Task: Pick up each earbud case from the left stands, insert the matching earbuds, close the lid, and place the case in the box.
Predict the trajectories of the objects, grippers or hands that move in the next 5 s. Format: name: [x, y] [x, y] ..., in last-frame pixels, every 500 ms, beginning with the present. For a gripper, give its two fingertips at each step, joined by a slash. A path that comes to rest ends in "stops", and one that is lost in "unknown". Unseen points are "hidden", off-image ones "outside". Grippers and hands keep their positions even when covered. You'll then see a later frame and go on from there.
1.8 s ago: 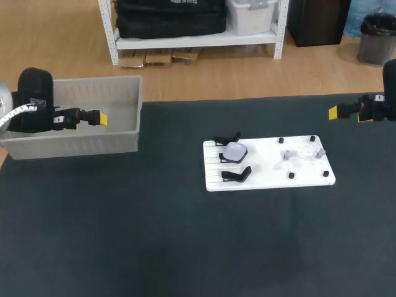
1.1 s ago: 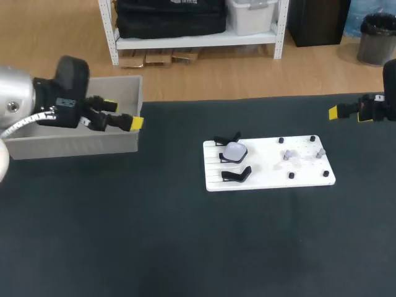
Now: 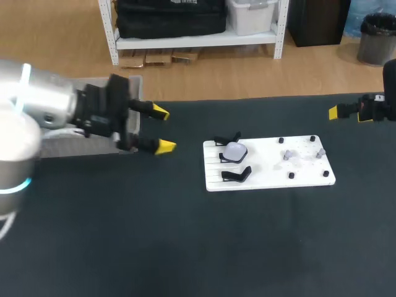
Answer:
lavender earbud case: [235, 151] [235, 151] [235, 151] [235, 151] [235, 151] [235, 151] [235, 151] [235, 150] [234, 147] [231, 137] [236, 127]
robot's left gripper: [166, 116]/[171, 144] [196, 132]/[203, 161] [203, 132]/[210, 159] [208, 137]/[214, 164] [219, 140]/[224, 161] [227, 146]/[231, 161] [231, 149]/[234, 161] [232, 149]/[235, 160] [234, 150]/[235, 157] [230, 138]/[231, 145] [235, 127]/[236, 134]
robot's right gripper: [332, 117]/[358, 120] [332, 117]/[358, 120] [332, 117]/[358, 120] [332, 117]/[358, 120] [332, 117]/[358, 120] [332, 117]/[358, 120] [332, 117]/[358, 120] [332, 117]/[358, 120] [332, 117]/[358, 120] [328, 121]/[354, 122] [280, 133]/[306, 132]

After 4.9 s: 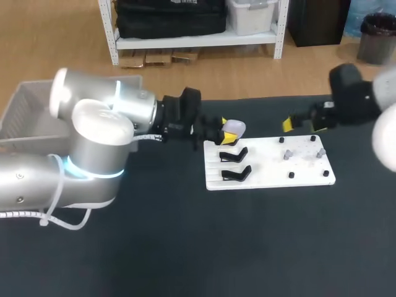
lavender earbud case: [234, 129] [244, 124] [248, 125] [246, 121] [243, 118] [241, 115] stops
robot's left gripper: [233, 130]/[234, 137] [247, 124]/[248, 132] [248, 130]/[249, 138] [244, 121]/[246, 128] [243, 116]/[245, 123] stops
robot's right gripper: [287, 130]/[313, 130] [262, 136]/[286, 135] [260, 133]/[284, 131] [282, 136]/[309, 134] [302, 146]/[334, 139] [311, 157]/[345, 144] [315, 160]/[333, 153] [314, 158]/[329, 153] [317, 159]/[331, 154] [319, 157]/[329, 154] [320, 156]/[326, 154]

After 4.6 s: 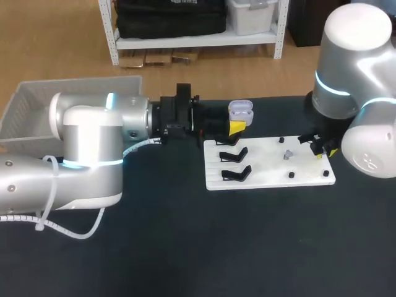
lavender earbud: [323, 152] [322, 148] [312, 130] [304, 117] [285, 110] [265, 106] [252, 106] [244, 108] [243, 108] [243, 109] [243, 112]
robot's right gripper: [320, 157]/[328, 155] [320, 152]/[326, 150] [315, 135]/[322, 133] [300, 119]/[307, 117] [289, 114]/[297, 113] [261, 110]/[268, 112] [248, 109]/[254, 112] [245, 111]/[251, 114] [245, 110]/[250, 113] [244, 112]/[249, 115] [244, 116]/[249, 119]

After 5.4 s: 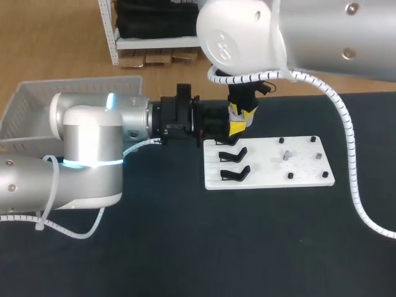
lavender earbud: [243, 113] [244, 110] [245, 108] [245, 105] [245, 106] [244, 108] [244, 109] [244, 111] stops
robot's right gripper: [244, 116]/[249, 120] [244, 114]/[249, 117] [243, 112]/[248, 115] [248, 108]/[253, 112] [244, 110]/[249, 113] [245, 111]/[250, 114] [245, 113]/[250, 116] [244, 115]/[249, 119] [242, 113]/[250, 118] [238, 109]/[254, 116] [252, 118]/[291, 128]

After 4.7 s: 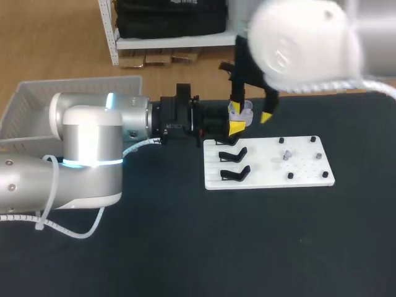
lavender earbud: [288, 154] [288, 154] [288, 154] [288, 154] [288, 154] [288, 154] [288, 154] [288, 154] [288, 154] [290, 149] [290, 128]
robot's right gripper: [244, 114]/[264, 121] [257, 118]/[299, 132] [276, 128]/[316, 142] [283, 153]/[314, 167] [276, 157]/[301, 167] [281, 156]/[297, 161] [280, 158]/[293, 162] [283, 157]/[293, 161] [286, 159]/[292, 161] [287, 153]/[294, 155] [290, 133]/[297, 134]

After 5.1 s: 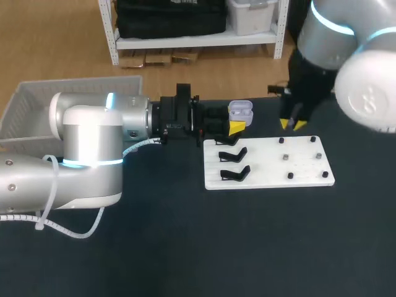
lavender earbud: [290, 124] [263, 99] [247, 101] [239, 106] [239, 108] [239, 109] [238, 111] stops
robot's right gripper: [287, 127]/[294, 127] [259, 104]/[267, 104] [242, 104]/[249, 103] [236, 110]/[243, 109] [235, 112]/[242, 111] [236, 112]/[243, 111] [236, 115]/[242, 113] [234, 116]/[242, 114] [231, 116]/[244, 113] [227, 104]/[241, 101] [237, 92]/[252, 92]

